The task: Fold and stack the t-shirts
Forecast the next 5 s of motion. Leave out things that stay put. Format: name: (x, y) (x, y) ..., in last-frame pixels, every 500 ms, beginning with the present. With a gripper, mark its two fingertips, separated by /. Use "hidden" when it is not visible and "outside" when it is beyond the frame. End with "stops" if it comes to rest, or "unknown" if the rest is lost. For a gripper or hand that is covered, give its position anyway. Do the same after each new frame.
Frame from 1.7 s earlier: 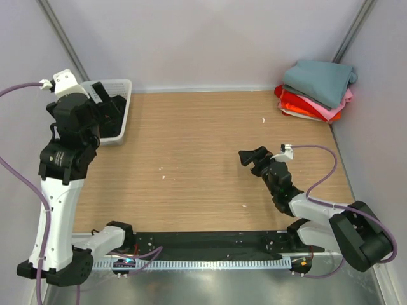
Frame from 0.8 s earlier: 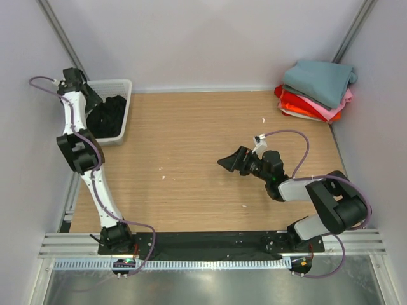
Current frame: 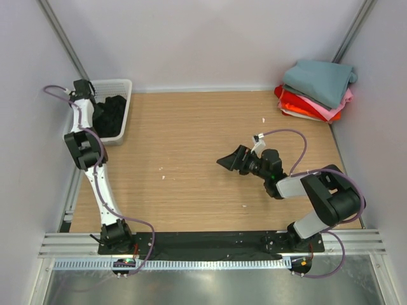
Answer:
black t-shirt: (106, 118) (142, 98) (179, 78) (198, 154) (198, 154) (198, 153) (198, 151) (197, 153) (195, 158) (194, 159) (191, 158)
robot's left gripper: (98, 119)/(98, 119) (121, 64)/(122, 63) (135, 48)/(156, 45) (140, 164)/(162, 158) (175, 191)/(196, 187) (201, 187)/(219, 187) (200, 183)/(200, 183) (152, 167)/(152, 167) (156, 179)/(156, 179) (156, 179)/(156, 179) (151, 180)/(151, 180)
robot's right gripper: (218, 161)/(228, 163) (218, 159)/(227, 161) (239, 143)/(251, 148) (270, 141)/(290, 149) (260, 160)/(281, 168) (259, 162)/(280, 169) (261, 160)/(282, 169) (249, 153)/(267, 162) (245, 182)/(259, 191) (239, 185)/(246, 190) (243, 183)/(243, 183)

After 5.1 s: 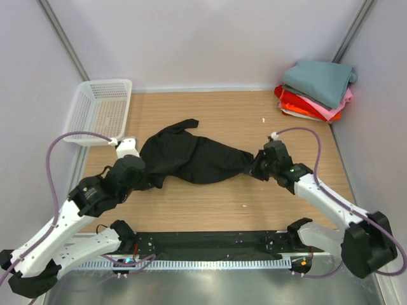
black t-shirt: (189, 158) (196, 158) (208, 188) (227, 200) (223, 182) (213, 164) stops
robot's left gripper: (146, 174)/(146, 174) (126, 138)/(127, 138) (76, 133)/(76, 134) (123, 113)/(123, 114) (169, 93)/(173, 94) (155, 110)/(177, 111) (153, 175)/(175, 171) (147, 217)/(165, 208) (152, 220)/(160, 215) (160, 209)/(160, 209) (159, 208)/(159, 208)
robot's right gripper: (244, 172)/(245, 172) (273, 136)/(273, 136) (355, 158)/(355, 158) (347, 123)/(347, 123) (281, 129)/(281, 129) (261, 118)/(281, 124) (248, 146)/(267, 151) (246, 146)/(266, 151) (248, 159)/(268, 164) (256, 184)/(275, 194) (264, 206)/(276, 215)

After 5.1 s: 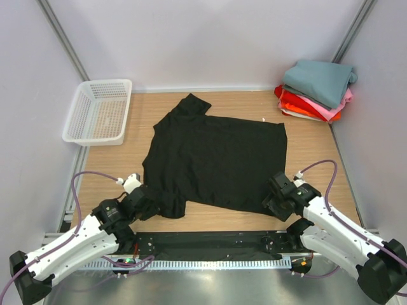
black t-shirt: (212, 161) (212, 161) (212, 159) (215, 154) (216, 151) stops
robot's left gripper: (159, 208)/(159, 207) (159, 207)/(159, 207) (161, 203)/(161, 203) (161, 188)/(161, 188) (168, 159)/(168, 159) (170, 146)/(170, 146) (171, 139)/(173, 139) (146, 141)/(167, 139) (145, 178)/(164, 170) (146, 175)/(160, 167) (152, 176)/(152, 176)
robot's right gripper: (265, 206)/(275, 215) (267, 209)/(274, 216) (273, 201)/(273, 201) (282, 188)/(282, 188) (278, 171)/(278, 171) (277, 165)/(277, 165) (277, 167)/(280, 169) (276, 154)/(294, 165) (267, 173)/(284, 184) (273, 175)/(282, 182) (284, 182)/(284, 182)

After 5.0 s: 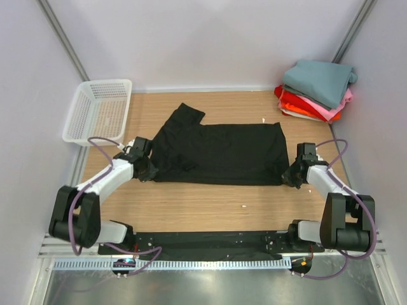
black t-shirt: (215, 151) (213, 161) stops
robot's left gripper: (152, 176)/(152, 176) (146, 195)/(157, 186) (148, 176)/(156, 171) (155, 189)/(159, 186) (154, 192)/(158, 189) stops
robot's right gripper: (284, 182)/(284, 182) (281, 174)/(296, 190) (251, 159)/(263, 164) (185, 166)/(196, 166) (179, 179)/(190, 178) (181, 180)/(192, 178) (187, 177)/(188, 176) (192, 169)/(193, 169) (192, 166)/(192, 166) (186, 146)/(189, 159) (198, 133)/(208, 146)

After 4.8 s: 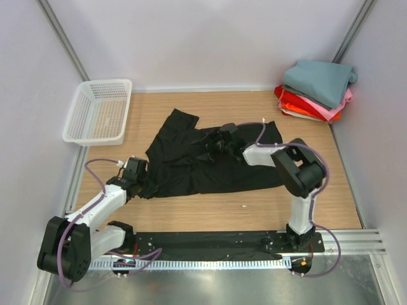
robot's left gripper: (154, 191)/(157, 189) (144, 179)/(157, 170) (157, 123)/(172, 115) (171, 109)/(183, 105) (177, 112)/(179, 112) (176, 113)/(176, 113) (171, 124)/(171, 124) (165, 136)/(165, 136) stops
robot's right gripper: (191, 144)/(198, 157) (216, 125)/(232, 135) (230, 165)/(248, 169) (235, 172)/(252, 174) (233, 173)/(250, 175) (239, 155)/(258, 160) (263, 107)/(281, 116) (266, 119)/(281, 124) (264, 122)/(275, 126) (268, 122)/(269, 123) (269, 121)/(269, 121)

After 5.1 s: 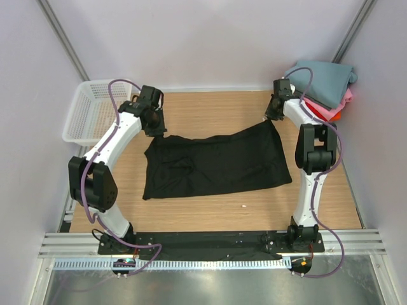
black t-shirt: (217, 163) (216, 165) (216, 168) (216, 170) (216, 171) (216, 171) (209, 173) (202, 175) (196, 175) (196, 175) (197, 171)
robot's left gripper: (162, 135)/(162, 135) (160, 132)/(161, 132) (154, 144)/(155, 144) (155, 163)/(155, 163) (146, 173)/(161, 169) (160, 181)/(169, 177) (169, 166)/(176, 163) (190, 120)/(206, 116) (169, 119)/(189, 115) (161, 192)/(181, 190) (161, 193)/(177, 190)
robot's right gripper: (269, 118)/(269, 118) (277, 122)/(277, 122) (280, 130)/(280, 130) (281, 144)/(282, 144) (280, 139)/(295, 149) (245, 150)/(258, 154) (232, 170)/(245, 173) (199, 178)/(216, 178) (215, 154)/(233, 156) (213, 142)/(222, 144) (205, 131)/(213, 133)

